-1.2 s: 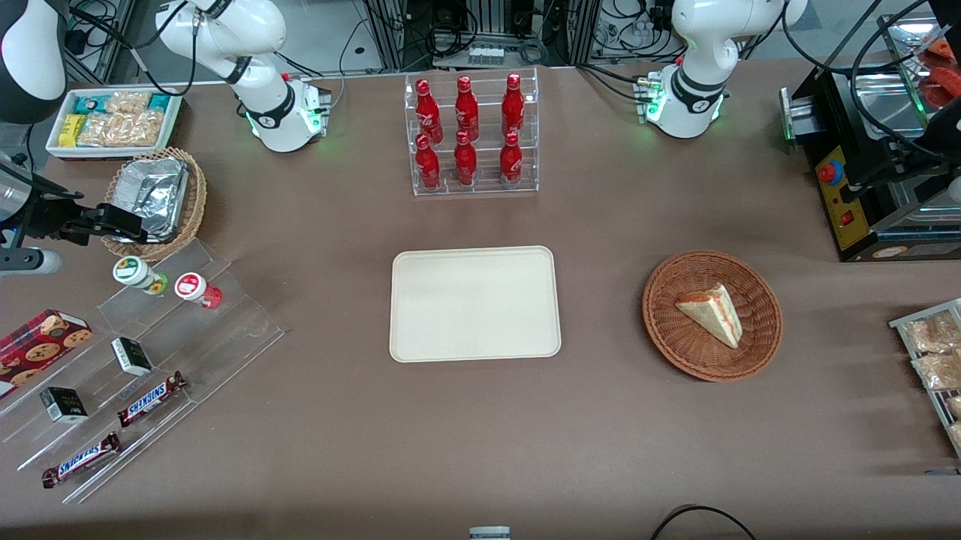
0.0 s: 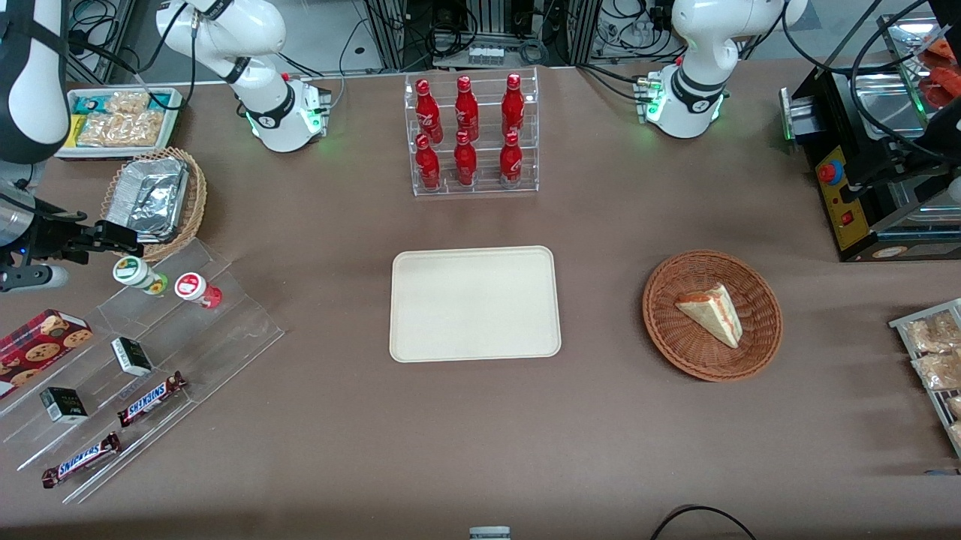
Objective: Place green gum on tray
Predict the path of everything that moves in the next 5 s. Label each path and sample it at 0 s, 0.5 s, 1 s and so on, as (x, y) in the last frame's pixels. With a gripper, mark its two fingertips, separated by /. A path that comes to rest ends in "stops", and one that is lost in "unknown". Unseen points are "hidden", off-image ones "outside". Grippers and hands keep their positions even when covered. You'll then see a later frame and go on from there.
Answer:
green gum bottle with white lid: (140, 274) (140, 274) (140, 274) (140, 274) (140, 274) (140, 274) (138, 274) (118, 264) (194, 251) hidden hidden
gripper: (91, 259)/(141, 253) (89, 280)/(139, 262) (97, 282)/(142, 257) (98, 285)/(142, 258) (106, 285)/(148, 258) (112, 288)/(152, 262) (123, 283)/(149, 267) (99, 273)/(127, 254) (172, 257)/(202, 240) (300, 231)/(332, 221) (406, 247)/(435, 243)

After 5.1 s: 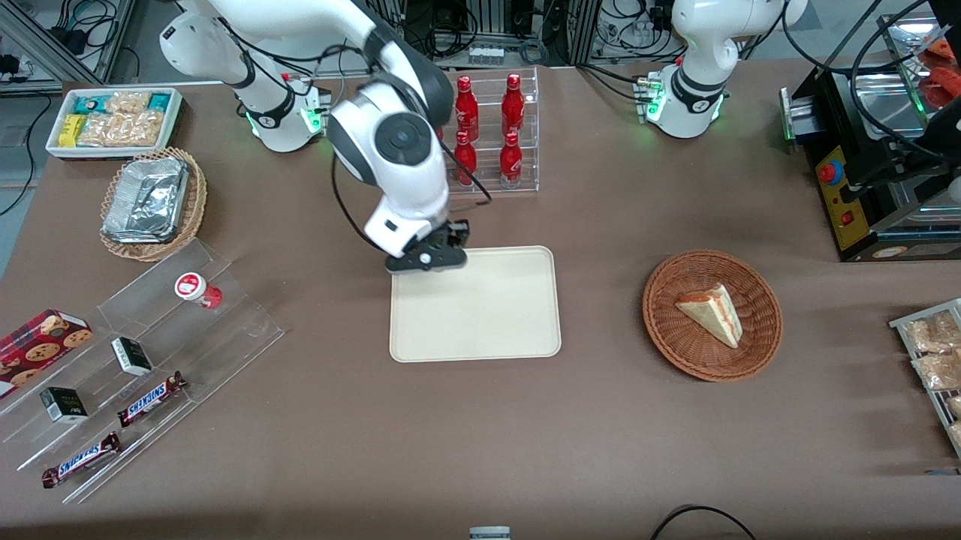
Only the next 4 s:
gripper: (418, 254)/(447, 251) (453, 274)/(479, 272) (468, 276)/(493, 275) (468, 280)/(493, 279) (460, 282)/(500, 281) (400, 257)/(447, 259) (269, 235)/(320, 232) (162, 233)/(212, 230) (94, 231)/(146, 231)

